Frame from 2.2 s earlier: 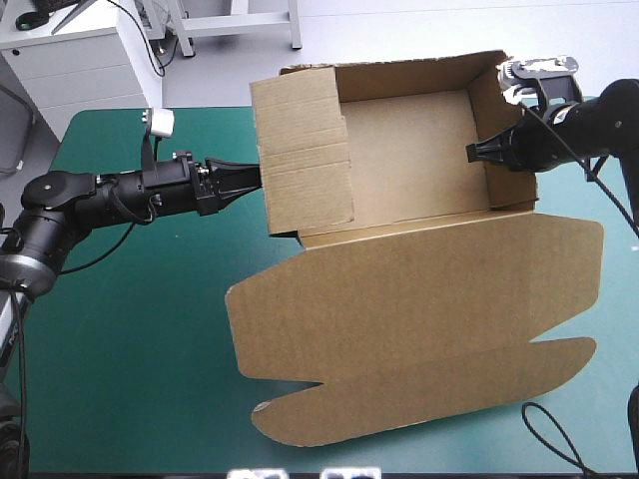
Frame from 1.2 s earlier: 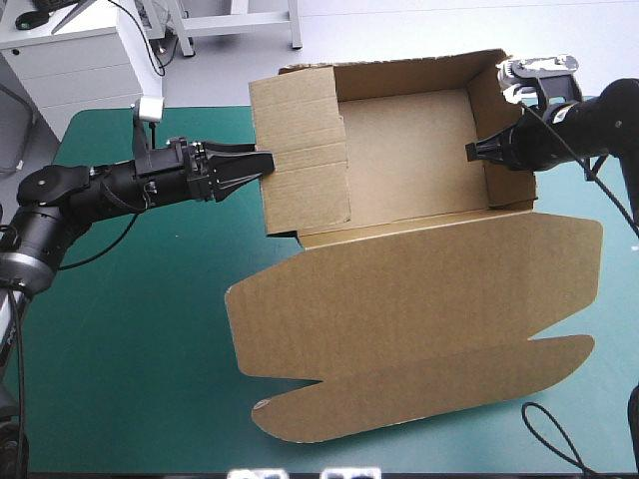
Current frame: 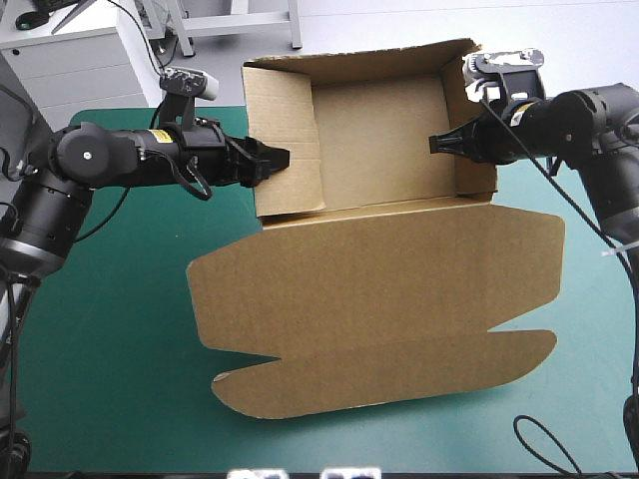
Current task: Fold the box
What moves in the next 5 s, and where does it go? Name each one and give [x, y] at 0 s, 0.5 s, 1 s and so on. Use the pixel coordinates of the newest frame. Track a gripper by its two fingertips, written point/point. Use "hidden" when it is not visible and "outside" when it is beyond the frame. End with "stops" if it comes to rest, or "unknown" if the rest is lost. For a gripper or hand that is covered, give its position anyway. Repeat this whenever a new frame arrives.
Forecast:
brown cardboard box: [373, 237] [368, 250] [362, 263] [362, 295] [363, 303] [363, 305] stops
left gripper: [290, 158]/[276, 157] [284, 174]/[273, 173] [279, 191]/[270, 189] [282, 223]/[271, 219] [285, 233]/[262, 222] [287, 219]/[256, 203] [253, 200]/[237, 176] [168, 280]/[150, 226] [157, 344]/[137, 292] [156, 405]/[135, 359] [163, 423]/[141, 382]
right gripper: [456, 145]/[466, 144] [449, 163]/[458, 162] [441, 180]/[450, 179] [426, 216]/[437, 214] [417, 227]/[441, 221] [411, 216]/[445, 207] [419, 192]/[444, 182] [419, 190]/[443, 180] [416, 206]/[443, 197] [414, 224]/[442, 216] [428, 230]/[439, 225]

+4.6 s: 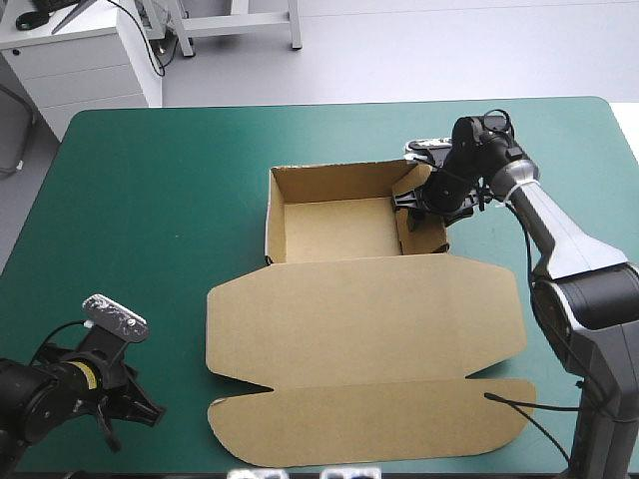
brown cardboard box: [363, 305] [381, 302] [448, 279] [496, 269] [544, 259] stops
left gripper: [156, 422]/[134, 378] [164, 423]/[142, 382] [164, 424]/[143, 383] [166, 421]/[145, 379] [168, 417]/[147, 374] [168, 417]/[147, 374] [168, 417]/[147, 374] [175, 414]/[155, 372] [182, 412]/[163, 369] [186, 413]/[168, 372] [186, 425]/[167, 386]
right gripper: [413, 230]/[442, 222] [443, 224]/[452, 221] [512, 200]/[521, 198] [575, 208]/[580, 206] [637, 216]/[637, 215] outside [625, 145]/[637, 150] [587, 249]/[604, 234] [548, 354]/[570, 318] [520, 430]/[545, 380] [516, 434]/[542, 385]

